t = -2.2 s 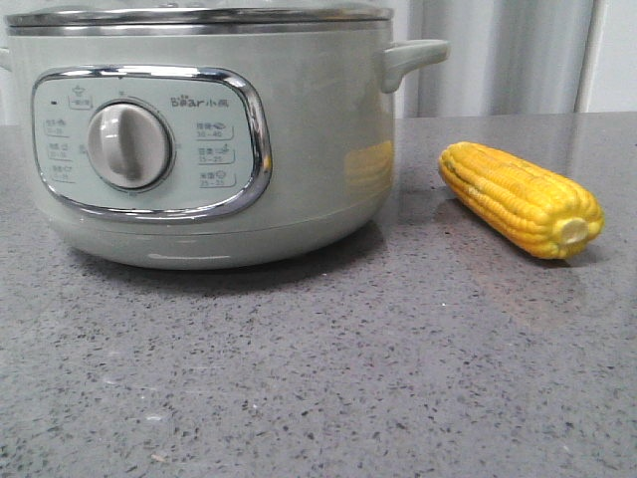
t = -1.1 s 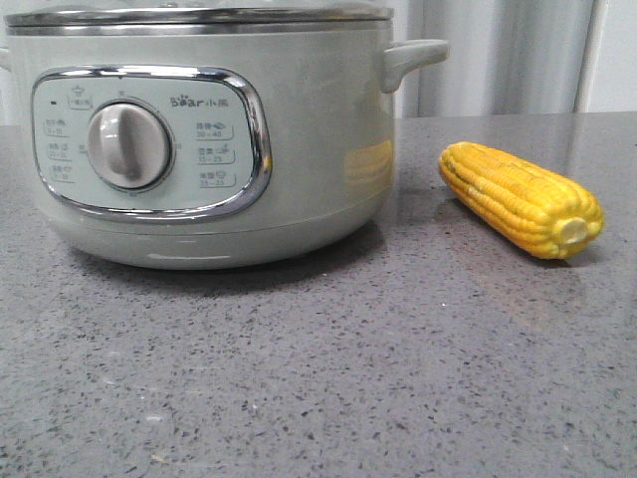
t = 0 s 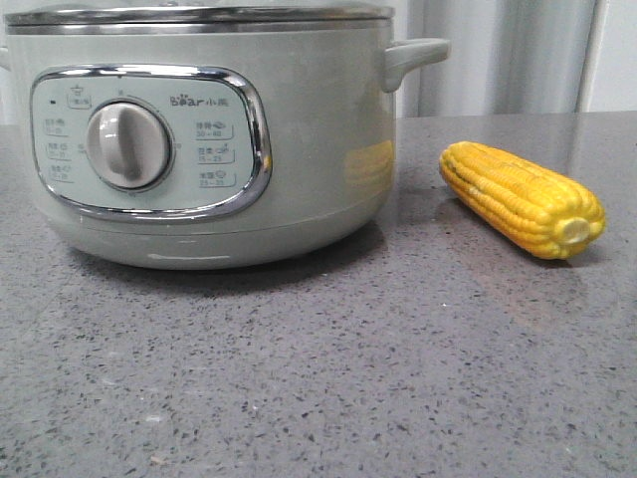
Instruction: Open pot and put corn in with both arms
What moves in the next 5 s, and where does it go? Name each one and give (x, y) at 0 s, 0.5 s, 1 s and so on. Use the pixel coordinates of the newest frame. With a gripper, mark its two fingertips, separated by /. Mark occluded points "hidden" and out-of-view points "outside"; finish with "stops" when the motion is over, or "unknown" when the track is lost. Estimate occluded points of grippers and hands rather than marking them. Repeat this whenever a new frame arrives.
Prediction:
glass pot lid with steel rim: (199, 10) (199, 10) (199, 10) (199, 10) (199, 10) (199, 10) (199, 10) (193, 7) (184, 2) hidden (3, 13)

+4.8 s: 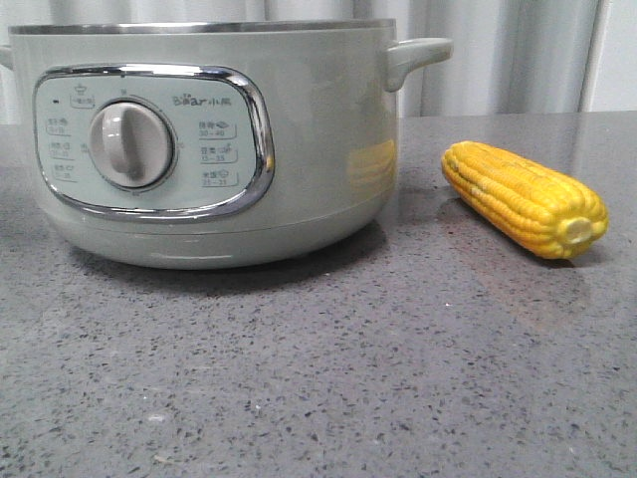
glass pot lid with steel rim: hidden hidden hidden (4, 198) (12, 212) (14, 216) stops
right gripper: outside outside outside outside outside outside outside outside (527, 125)/(602, 132) (488, 209)/(575, 203) outside

